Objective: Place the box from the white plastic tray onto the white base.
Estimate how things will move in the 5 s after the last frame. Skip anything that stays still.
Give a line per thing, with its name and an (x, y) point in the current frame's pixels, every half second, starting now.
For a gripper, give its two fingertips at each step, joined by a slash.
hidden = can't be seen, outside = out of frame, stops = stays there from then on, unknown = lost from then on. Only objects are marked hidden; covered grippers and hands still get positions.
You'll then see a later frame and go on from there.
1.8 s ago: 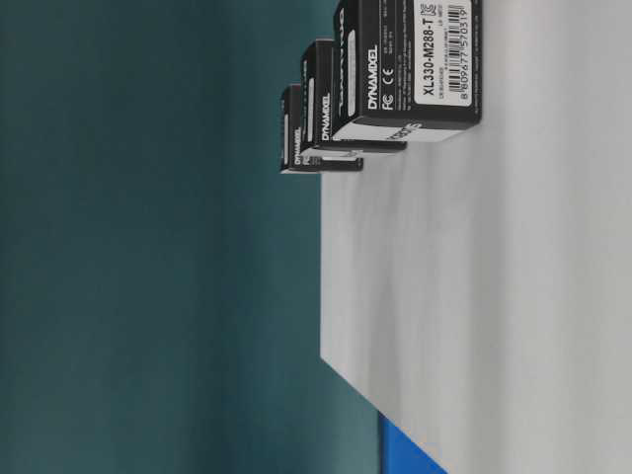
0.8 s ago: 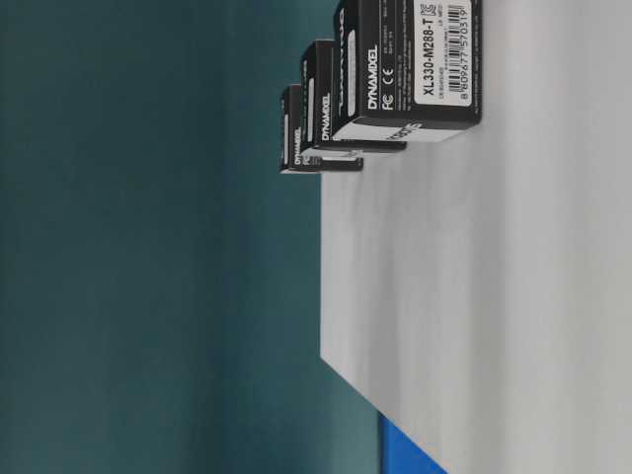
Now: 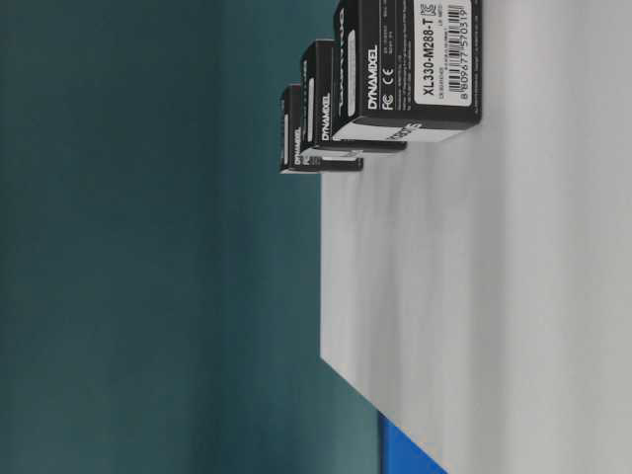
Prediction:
black and white Dynamixel box: hidden hidden hidden hidden hidden hidden hidden hidden hidden (334, 16) (462, 30)

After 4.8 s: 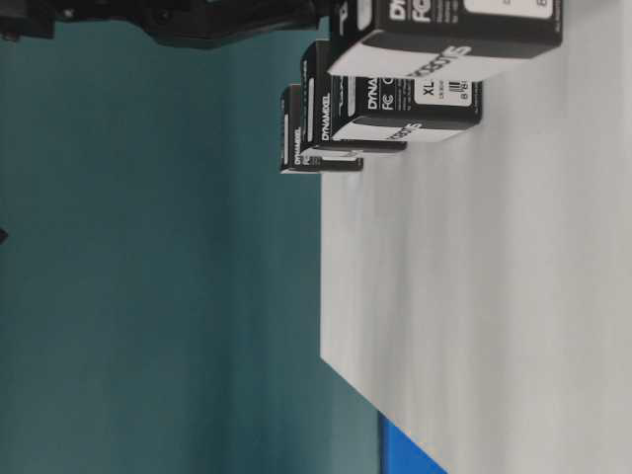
black and white Dynamixel box: (444, 24) (486, 38) (508, 32) (518, 28) (523, 26) stops
black robot gripper: (360, 8)/(341, 0) (397, 30)/(380, 2) (417, 18)/(400, 2) (425, 13)/(409, 1) (432, 10)/(415, 0) (425, 16)/(406, 0) (338, 15)/(324, 0) outside outside outside outside

